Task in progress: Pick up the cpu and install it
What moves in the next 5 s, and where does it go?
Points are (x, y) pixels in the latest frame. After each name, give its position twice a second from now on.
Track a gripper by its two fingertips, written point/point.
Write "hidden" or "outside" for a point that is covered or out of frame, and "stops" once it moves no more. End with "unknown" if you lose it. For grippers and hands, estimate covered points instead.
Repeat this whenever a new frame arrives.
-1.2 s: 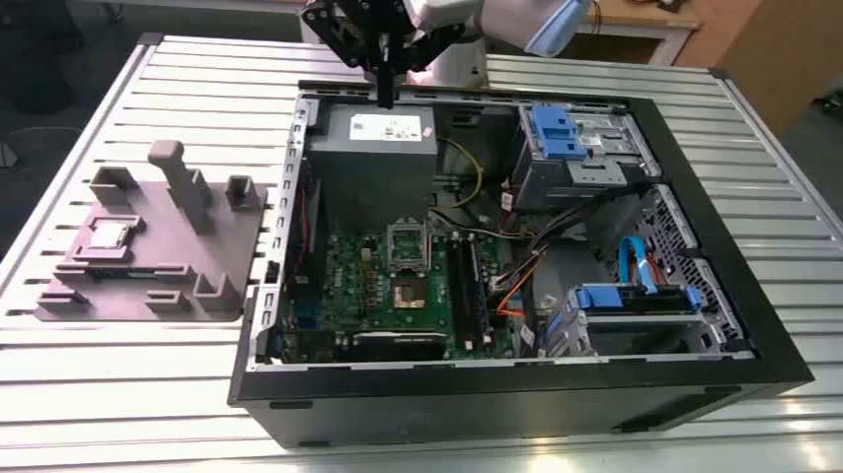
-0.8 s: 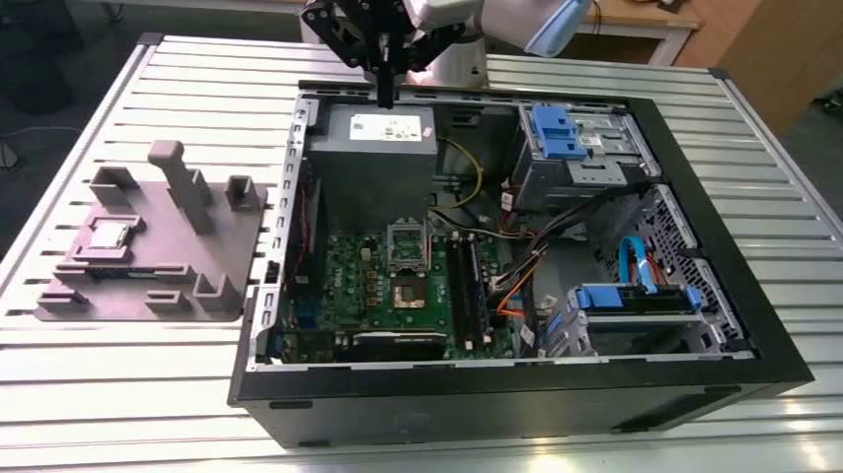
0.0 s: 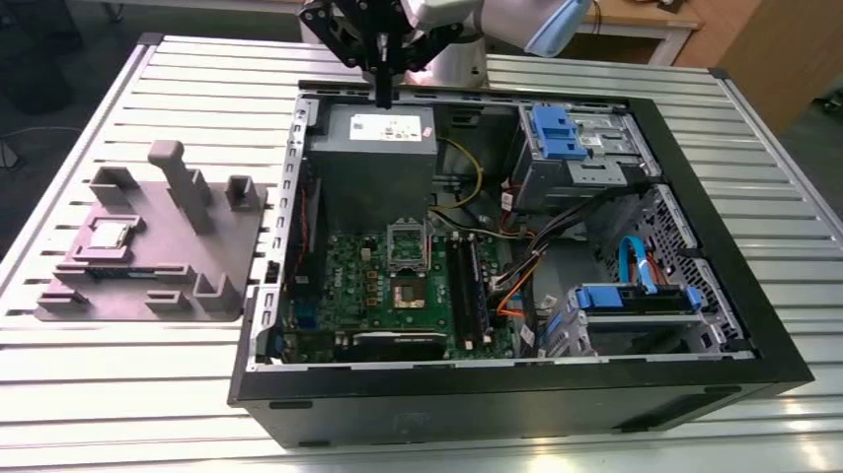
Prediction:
gripper: (386, 105)/(386, 105) (384, 105)/(383, 105) (382, 105)/(382, 105) (382, 105)/(381, 105) (381, 105)/(380, 105) (380, 105)/(379, 105) (374, 105)/(373, 105) (366, 105)/(365, 105) stops

